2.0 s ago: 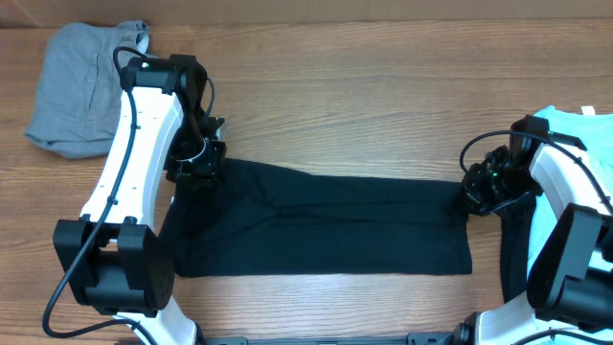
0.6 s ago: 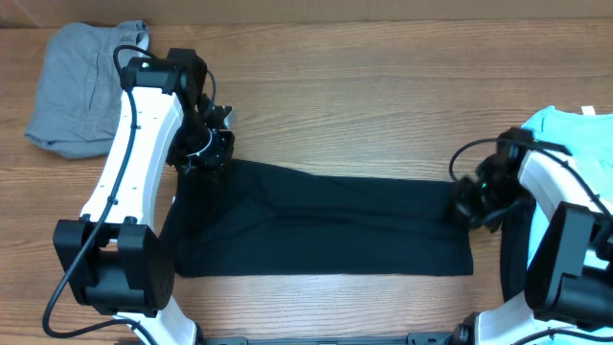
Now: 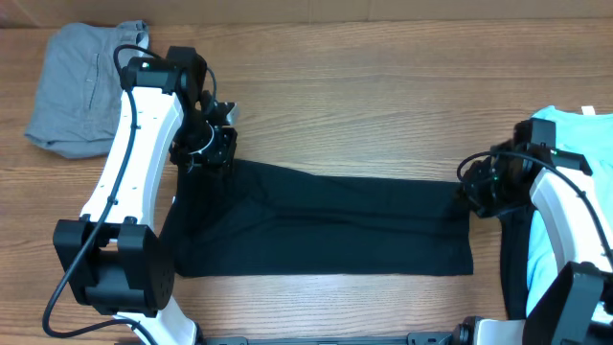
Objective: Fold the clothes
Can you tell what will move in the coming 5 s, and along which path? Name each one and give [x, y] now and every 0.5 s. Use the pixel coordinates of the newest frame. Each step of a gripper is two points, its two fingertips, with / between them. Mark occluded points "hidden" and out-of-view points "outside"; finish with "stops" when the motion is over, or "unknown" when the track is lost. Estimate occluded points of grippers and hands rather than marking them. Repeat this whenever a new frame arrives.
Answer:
robot's left gripper: [222, 173]/[233, 173] [248, 171]/[256, 172] [265, 164]/[272, 166] [276, 185]/[285, 186] [276, 182]/[288, 183] [273, 216]/[275, 217] [237, 199]/[255, 201] [242, 193]/[255, 197] [240, 200]/[261, 207] [243, 221]/[243, 221] [259, 217]/[259, 217]
robot's right gripper: [453, 197]/[459, 202] [450, 230]/[450, 230] [461, 198]/[461, 199] [453, 241]/[453, 241] [452, 217]/[452, 217] [439, 248]/[439, 248] [442, 222]/[447, 226] stops

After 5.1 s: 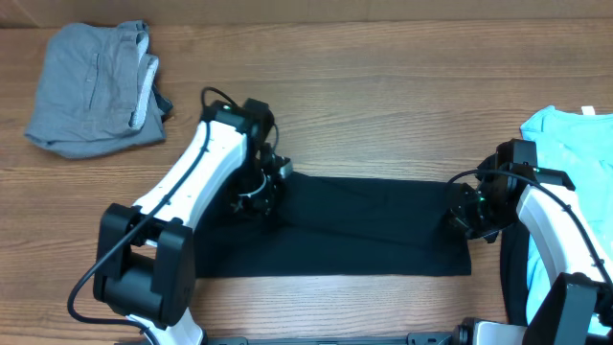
black shirt: [307, 223] [307, 223] [307, 223] [307, 223] [307, 223] [305, 223] [303, 222] [302, 222] [298, 221] [297, 221] [297, 214]
robot's left gripper: [266, 222]/[268, 222] [258, 242]/[279, 246] [234, 197]/[234, 197] [246, 253]/[247, 253] [254, 211]/[255, 211] [271, 224]/[271, 224] [243, 175]/[253, 176] [224, 224]/[238, 224] [195, 236]/[209, 232] stops
robot's right gripper: [442, 221]/[447, 225] [442, 220]/[447, 224] [442, 219]/[447, 224] [442, 221]/[447, 225] [441, 216]/[448, 221] [441, 214]/[449, 220] [439, 206]/[454, 217] [447, 222]/[465, 236] [449, 193]/[463, 204] [449, 211]/[450, 212] [454, 189]/[454, 189]

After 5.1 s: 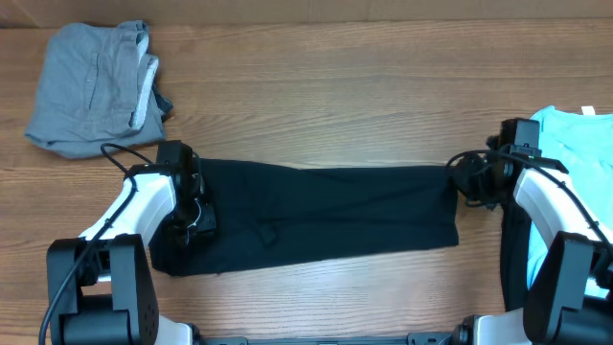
black shirt: [297, 213] [292, 215] [290, 215] [293, 214] [295, 212] [282, 214] [273, 215] stops
robot's left gripper: [194, 237]/[209, 233] [185, 240]/[213, 233] [177, 190]/[204, 186] [177, 180]/[202, 177] [166, 173]/[195, 170] [161, 176]/[193, 173] stops
robot's right gripper: [454, 181]/[454, 181] [455, 193]/[475, 211] [433, 211]/[450, 226] [418, 226]/[420, 228] [444, 183]/[445, 183] [358, 200]/[359, 200] [316, 215]/[318, 215] [283, 226]/[302, 222] [322, 200]/[335, 201] [302, 228]/[307, 229] [288, 208]/[293, 208]

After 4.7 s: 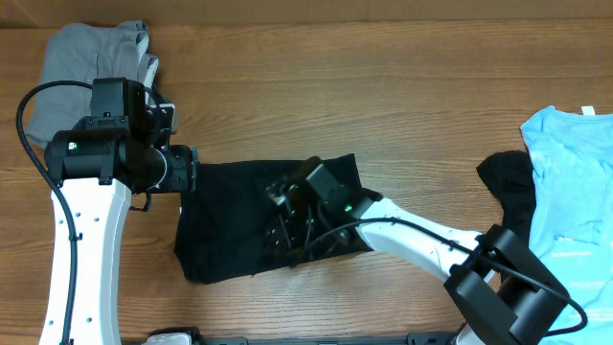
black shirt: [273, 215] [273, 215] [273, 215] [273, 215] [280, 215] [260, 201] [233, 183] [242, 183] [256, 186] stops
robot's left gripper: [159, 177]/[195, 174] [155, 189]/[200, 183] [169, 241]/[215, 225] [179, 234]/[218, 216] [212, 224]/[219, 222] [214, 222]/[214, 222] [178, 171]/[178, 171] [248, 162]/[255, 162] [278, 190]/[286, 191] [230, 183]/[248, 182] [220, 212]/[246, 211]
robot's right gripper: [262, 248]/[266, 247] [312, 196]/[316, 197] [349, 211]/[355, 213] [346, 212]/[352, 214] [346, 211]/[351, 213] [346, 211]/[351, 213] [346, 212]/[352, 214] [348, 214]/[353, 216] [348, 214]/[353, 216] [330, 186]/[344, 189] [302, 124]/[323, 128]

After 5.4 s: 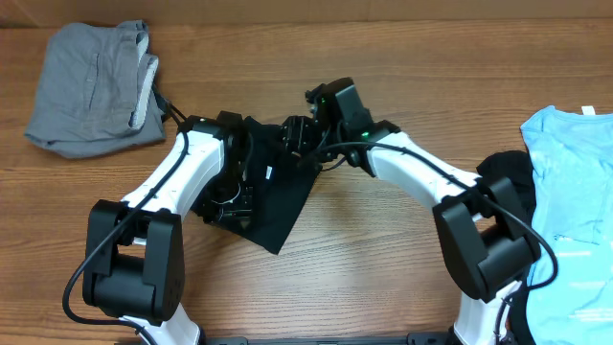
black shirt: [259, 182] [260, 182] [264, 183] [274, 187] [284, 192] [283, 194] [282, 195] [284, 195] stops
robot's left gripper: [225, 227]/[244, 225] [221, 225]/[249, 223] [245, 233]/[245, 233] [247, 217]/[247, 217] [273, 255]/[282, 255] [248, 257]/[275, 257] [209, 212]/[224, 210] [229, 257]/[236, 256] [225, 243]/[236, 241] [213, 202]/[256, 197] [240, 184]/[275, 177]
robot's right gripper: [273, 139]/[292, 145] [297, 132]/[297, 132] [305, 142]/[305, 142] [329, 160]/[329, 160] [342, 162]/[347, 164] [336, 172]/[352, 175] [305, 219]/[316, 218] [295, 245]/[301, 245] [320, 232]/[329, 234] [320, 212]/[332, 212] [322, 214]/[333, 213]

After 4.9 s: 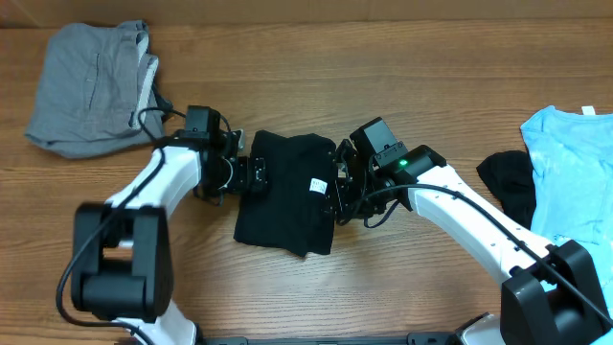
black shirt: [286, 193] [279, 184] [272, 175] [181, 122] [93, 73] [98, 89] [88, 97] [86, 97] [87, 99] stops
robot's left gripper: [234, 188]/[271, 182] [265, 197]/[279, 195] [268, 190]/[269, 190] [174, 85]/[175, 85] [75, 69]/[76, 68] [64, 94]/[72, 89] [43, 119]/[67, 93] outside/[11, 68] [69, 132]/[78, 122] [37, 86]/[58, 70] [138, 94]/[206, 117]
robot's right gripper: [321, 213]/[333, 213] [322, 214]/[333, 214] [324, 217]/[335, 216] [325, 218]/[337, 217] [326, 218]/[337, 218] [327, 220]/[338, 221] [329, 224]/[340, 225] [328, 223]/[340, 224] [330, 225]/[341, 226] [333, 225]/[343, 226] [370, 154]/[418, 149]

